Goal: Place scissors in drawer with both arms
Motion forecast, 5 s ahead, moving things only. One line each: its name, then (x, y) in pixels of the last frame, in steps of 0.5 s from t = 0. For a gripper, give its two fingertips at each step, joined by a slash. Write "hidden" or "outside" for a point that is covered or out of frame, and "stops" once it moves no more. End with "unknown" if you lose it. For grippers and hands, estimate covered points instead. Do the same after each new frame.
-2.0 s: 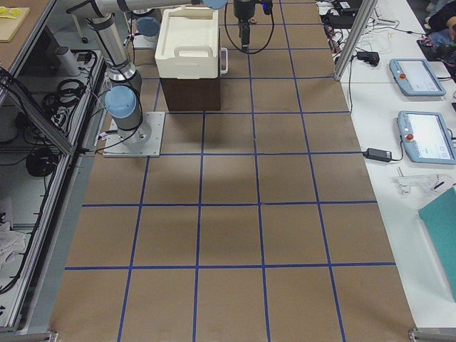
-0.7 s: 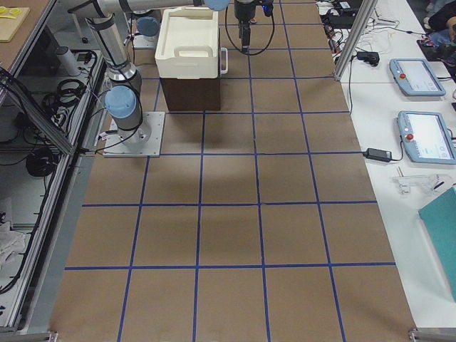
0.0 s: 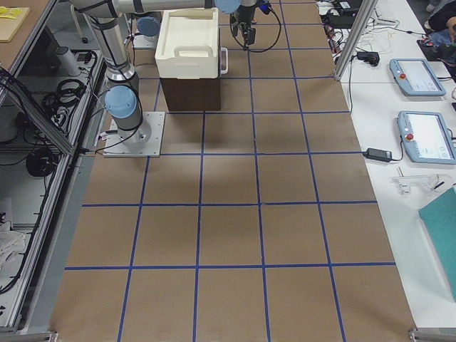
robot's left gripper: outside outside outside outside outside outside (259, 1)/outside (260, 7)/(247, 5) (260, 9)/(247, 7) (260, 13)/(248, 10) (259, 15)/(247, 13)
robot's right gripper: (235, 38)/(245, 50) (235, 44)/(252, 53) (237, 53)/(255, 59) (235, 54)/(252, 59) (233, 57)/(249, 61) (230, 58)/(245, 63) (227, 58)/(242, 64) (226, 61)/(240, 66) (227, 60)/(241, 65) (228, 55)/(243, 61) (225, 57)/(240, 63)

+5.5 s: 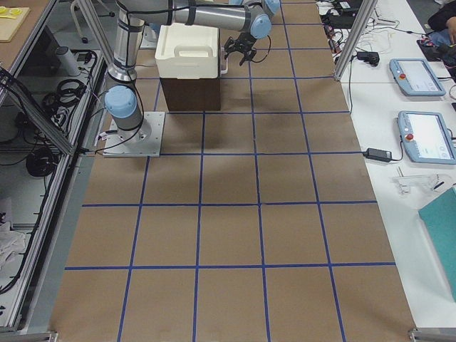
wooden drawer with white handle: (202, 63) (202, 63) (204, 63) (210, 62) (215, 62) (220, 62) (224, 63) (230, 63) (235, 63) (239, 64) (240, 64)
robot's left gripper: (259, 15)/(249, 14) (257, 16)/(251, 14) (256, 15)/(252, 14) (255, 14)/(251, 14) (257, 11)/(253, 10) (258, 5)/(254, 4) (260, 1)/(255, 1) outside outside stops
robot's right gripper: (225, 59)/(239, 65) (224, 61)/(238, 67) (226, 63)/(239, 68) (231, 64)/(241, 67) (238, 63)/(247, 65) (243, 62)/(253, 64) (247, 62)/(257, 64) (252, 62)/(262, 63) (257, 62)/(267, 63) (261, 63)/(271, 63) (261, 62)/(273, 62)

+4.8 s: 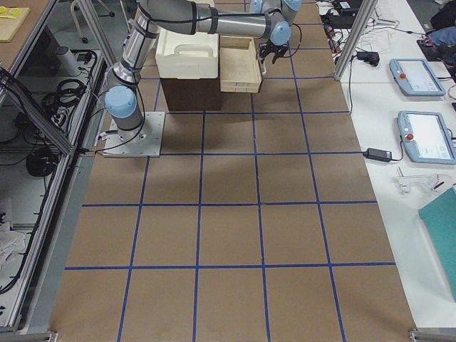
orange-handled scissors: hidden hidden hidden hidden hidden hidden hidden hidden (240, 54) (239, 59) (237, 63)
robot's left gripper: outside outside outside outside (252, 6)/(246, 6) (251, 23)/(245, 22) (247, 39)/(242, 39) (246, 46)/(240, 46) (243, 52)/(238, 52) (242, 56)/(236, 56) (239, 61)/(233, 60)
robot's right gripper: (262, 63)/(272, 63) (259, 59)/(276, 60) (261, 52)/(279, 52) (258, 42)/(278, 43) (239, 39)/(257, 48) (239, 40)/(248, 53) (243, 42)/(245, 56) stops

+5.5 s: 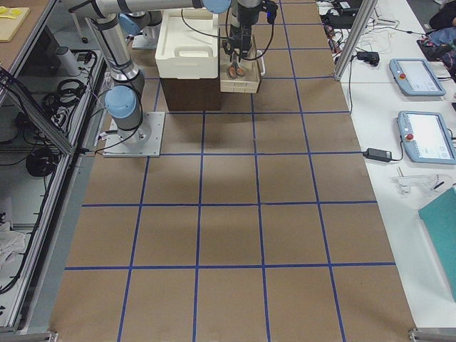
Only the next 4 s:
robot's left gripper: (239, 60)/(233, 60) (247, 53)/(230, 53) (257, 33)/(239, 36) (264, 12)/(247, 17) outside/(250, 0) outside outside outside outside

